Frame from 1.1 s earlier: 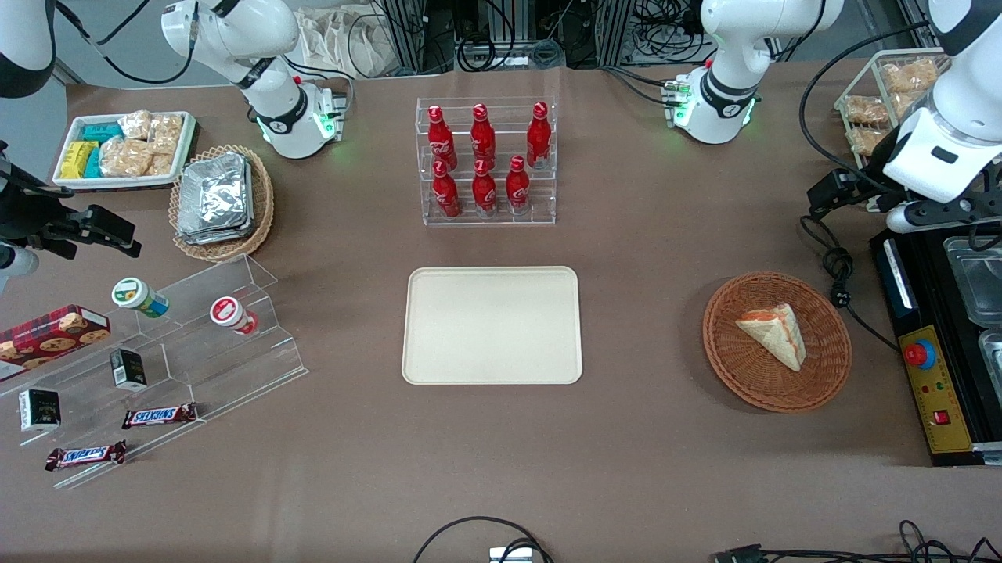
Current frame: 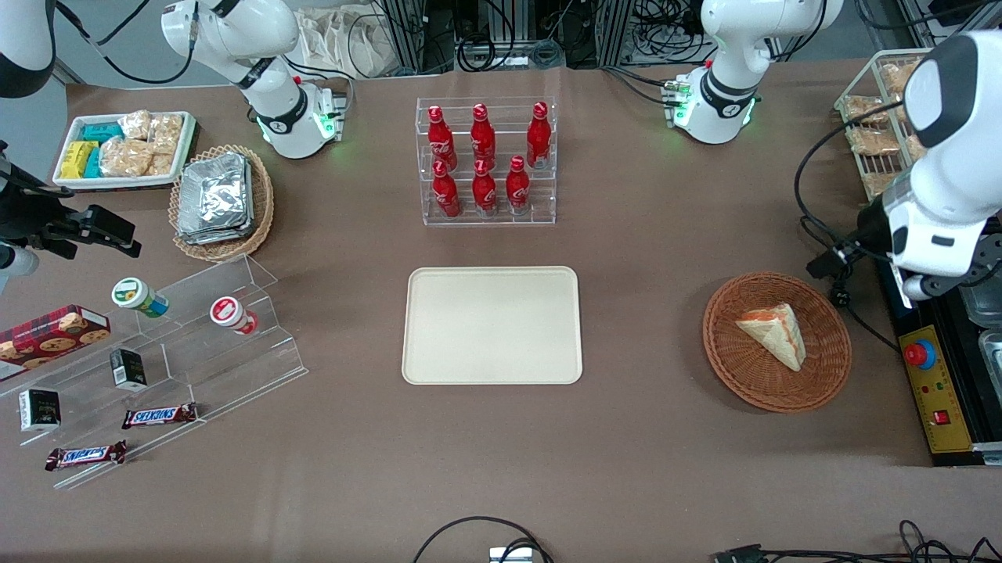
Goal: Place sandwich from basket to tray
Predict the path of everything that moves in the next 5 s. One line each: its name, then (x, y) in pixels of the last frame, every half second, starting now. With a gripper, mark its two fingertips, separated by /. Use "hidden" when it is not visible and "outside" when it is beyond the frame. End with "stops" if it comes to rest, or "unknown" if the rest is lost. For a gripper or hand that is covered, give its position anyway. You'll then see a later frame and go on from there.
triangular sandwich: (775, 333) (775, 333) (775, 333) (775, 333) (775, 333) (775, 333) (778, 335) (782, 326) (714, 323) (646, 320) (581, 318)
gripper: (813, 273)/(856, 244) (805, 311)/(838, 276) (796, 330)/(822, 295) (784, 341)/(808, 306) (767, 345)/(788, 311) (759, 341)/(777, 310) (762, 331)/(769, 320) (786, 313)/(794, 308) (750, 287)/(760, 288) (630, 258)/(640, 258) (575, 289)/(584, 288)

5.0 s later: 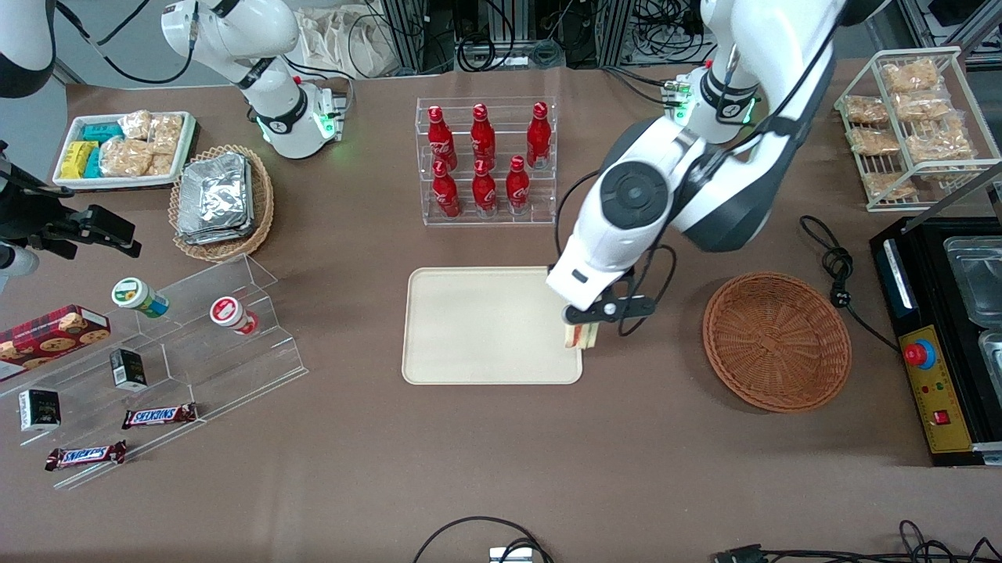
triangular sandwich: (582, 317) (568, 324) (553, 331) (545, 335) stops
gripper: (577, 287)/(586, 286) (549, 308)/(557, 307) (543, 316)/(550, 315) (541, 318)/(549, 317) (539, 324)/(561, 321) (528, 326)/(569, 320) (530, 328)/(572, 322) (533, 324)/(578, 317) (570, 323)/(620, 316) (707, 310)/(763, 299) (809, 251)/(872, 242)

